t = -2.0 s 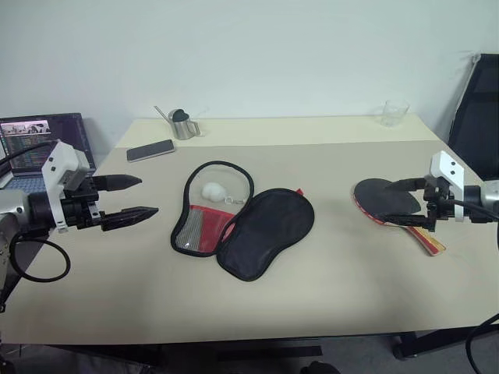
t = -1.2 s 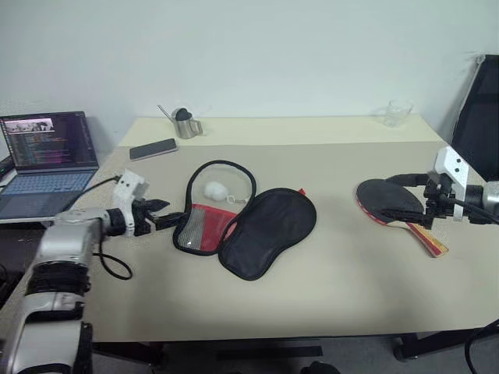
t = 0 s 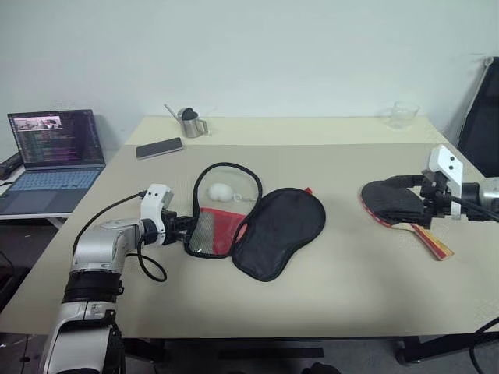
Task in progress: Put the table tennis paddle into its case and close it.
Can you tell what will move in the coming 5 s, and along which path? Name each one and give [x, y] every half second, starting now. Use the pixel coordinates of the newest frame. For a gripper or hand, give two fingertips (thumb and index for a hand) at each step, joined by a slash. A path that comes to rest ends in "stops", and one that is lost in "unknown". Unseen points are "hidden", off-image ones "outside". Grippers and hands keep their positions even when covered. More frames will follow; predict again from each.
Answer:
black and red paddle case: [254, 222] [249, 208] [277, 192] [273, 196] [271, 198] [268, 198] [265, 198] stops
table tennis paddle: [402, 214] [402, 214] [402, 214] [402, 214] [401, 214] [398, 213] [396, 212] [396, 212] [396, 212] [393, 211] [389, 210]
white plush zipper charm: [221, 192] [222, 192] [242, 185] [240, 187] [238, 188] [235, 188] [232, 189] stops
left gripper: [194, 221]/[196, 224] [192, 206]/[194, 210] [231, 202]/[233, 206] [230, 207]/[232, 210] [220, 205]/[235, 208] [218, 200]/[233, 213] [216, 195]/[232, 217] [214, 195]/[231, 217] [205, 193]/[224, 216] stops
right gripper: [382, 182]/[373, 213] [374, 178]/[365, 209] [373, 178]/[363, 209] [372, 179]/[363, 209] [375, 184]/[367, 211] [401, 199]/[390, 214] [421, 206]/[408, 213] [418, 213]/[403, 222] [413, 209]/[390, 224] [422, 213]/[398, 228] [411, 215]/[389, 229]

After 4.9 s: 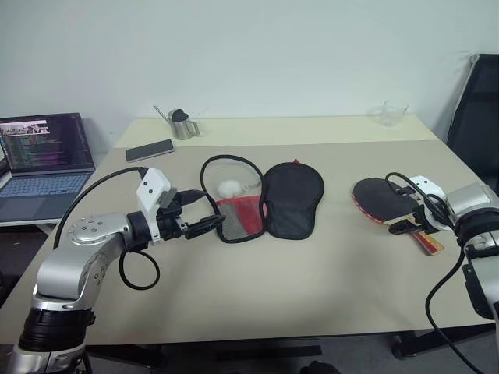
table tennis paddle: [392, 210] [377, 207] [353, 176] [330, 173] [308, 175] [288, 176] [276, 185] [271, 181] [277, 187] [280, 189] [282, 192]
left gripper: [207, 193]/[226, 217] [207, 194]/[226, 217] [207, 193]/[226, 217] [209, 195]/[228, 218] [212, 197]/[230, 220] [214, 198]/[232, 222] [212, 200]/[232, 223] stops
right gripper: [414, 214]/[389, 230] [399, 217]/[388, 226] [368, 184]/[359, 191] [344, 183]/[335, 188] [320, 186]/[311, 191] [300, 189]/[291, 194] [288, 196]/[280, 201] [284, 193]/[276, 198] [290, 201]/[281, 205] [292, 203]/[282, 206] [294, 203]/[273, 208]

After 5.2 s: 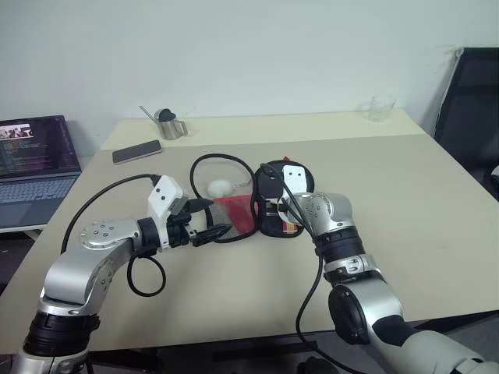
black and red paddle case: [253, 198] [253, 198] [259, 197] [261, 197] [263, 196] [263, 196] [275, 194] [293, 194] [299, 196] [297, 196] [284, 197]
table tennis paddle: [282, 193] [284, 194] [290, 194] [292, 194] [294, 194] [294, 194] [300, 194] [300, 194] [300, 194] [298, 194] [285, 194]
white plush zipper charm: [221, 189] [221, 189] [226, 188] [228, 187] [230, 187] [230, 187] [235, 186] [235, 186] [235, 186] [233, 187] [222, 190]
left gripper: [214, 203]/[233, 225] [218, 200]/[235, 224] [186, 180]/[206, 199] [183, 191]/[205, 206] [192, 203]/[210, 214] [207, 212]/[210, 214] [251, 202]/[253, 204] [263, 196]/[265, 198] [253, 201]/[255, 203] [225, 212]/[228, 214] [215, 212]/[219, 218]
right gripper: [294, 203]/[267, 209] [285, 199]/[270, 216] [356, 173]/[341, 193] [356, 171]/[347, 195] [349, 168]/[344, 197] [345, 169]/[342, 199] [349, 162]/[344, 192] [340, 171]/[335, 187] [325, 186]/[325, 192] [315, 205]/[326, 221] [303, 207]/[312, 225]

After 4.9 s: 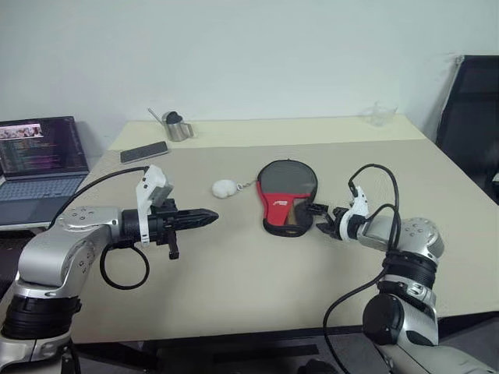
black and red paddle case: [287, 196] [274, 199] [271, 199] [269, 200] [275, 208] [285, 242] [289, 262] [288, 268] [289, 268] [296, 268] [288, 266]
table tennis paddle: [288, 194] [275, 196] [272, 197] [269, 197] [276, 205] [285, 238] [289, 257] [288, 263] [289, 263] [296, 263] [288, 262]
white plush zipper charm: [225, 189] [212, 193] [210, 194] [209, 193] [216, 192] [227, 198] [231, 202] [237, 204] [239, 203] [246, 201] [238, 203]
left gripper: [217, 214]/[219, 217] [206, 204]/[219, 224] [204, 204]/[219, 226] [201, 201]/[218, 224] [208, 202]/[223, 226] [215, 202]/[228, 227] [217, 203]/[230, 227] [216, 203]/[229, 228] [211, 196]/[225, 221] [223, 168]/[246, 179] [232, 196]/[252, 206]
right gripper: [306, 207]/[316, 225] [290, 207]/[299, 225] [276, 209]/[285, 225] [275, 213]/[276, 222] [283, 225]/[283, 234] [303, 269]/[303, 276] [311, 294]/[311, 300] [311, 300]/[311, 305] [362, 269]/[351, 289] [274, 222]/[267, 226] [266, 235]/[261, 238]

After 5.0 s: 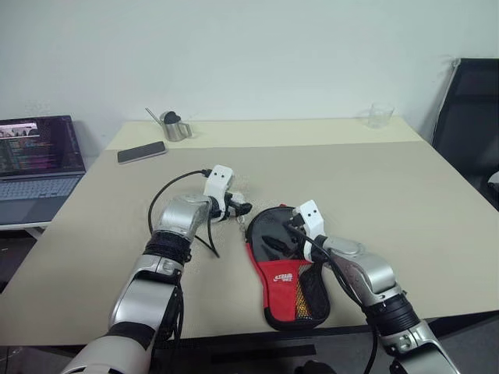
white plush zipper charm: [238, 203] [241, 203] [241, 192] hidden hidden hidden hidden hidden [268, 192] stops
white handheld controller: hidden hidden hidden [39, 160] [76, 174] [113, 188] [97, 190] [19, 178] hidden hidden hidden
left gripper: [232, 196]/[252, 206] [236, 200]/[251, 210] [242, 192]/[249, 196] [255, 191]/[260, 195] [269, 196]/[274, 200] [284, 201]/[287, 206] [276, 202]/[279, 207] [262, 193]/[272, 212] [261, 169]/[274, 193] [245, 196]/[253, 223] [238, 208]/[246, 236]
right gripper: [266, 235]/[261, 238] [265, 238]/[260, 242] [263, 247]/[259, 249] [260, 264]/[255, 267] [256, 278]/[251, 280] [252, 291]/[248, 294] [247, 292]/[243, 295] [276, 247]/[266, 263] [336, 211]/[315, 226] [343, 207]/[324, 222] [335, 212]/[319, 228]
human hand: outside outside outside [34, 174]/[29, 142] [71, 193]/[77, 158] [108, 212]/[126, 174] [98, 211]/[114, 175] [20, 188]/[39, 161] outside outside outside

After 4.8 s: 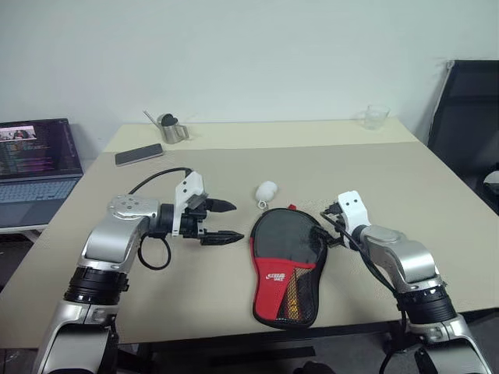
black and red paddle case: [288, 267] [289, 267] [285, 268] [279, 269] [279, 270] [276, 270] [275, 270] [275, 270] [278, 270] [283, 269] [287, 269]
table tennis paddle: [288, 263] [289, 263] [285, 264] [279, 265] [279, 266] [276, 266] [275, 266] [275, 266] [278, 266] [283, 265] [287, 266]
white plush zipper charm: [267, 191] [267, 191] [266, 191] [268, 193] [269, 194] [264, 196] [264, 196] [264, 195] [272, 187] [298, 186] [330, 192]
left gripper: [237, 208]/[245, 236] [240, 208]/[248, 237] [243, 208]/[250, 237] [254, 209]/[265, 237] [272, 221]/[285, 240] [276, 246]/[280, 250] [271, 254]/[275, 257] [271, 256]/[274, 259] [272, 255]/[276, 258] [278, 253]/[281, 256] [285, 250]/[288, 253]
right gripper: [330, 213]/[313, 228] [343, 211]/[327, 227] [341, 212]/[325, 227] [326, 203]/[309, 218] [313, 181]/[295, 194] [280, 176]/[262, 185] [268, 186]/[257, 202] [264, 191]/[257, 203] [273, 186]/[265, 196] [298, 186]/[289, 196] [333, 191]/[327, 203]
human hand: outside outside outside outside outside outside outside outside [2, 238]/[8, 210] [3, 292]/[16, 255] outside

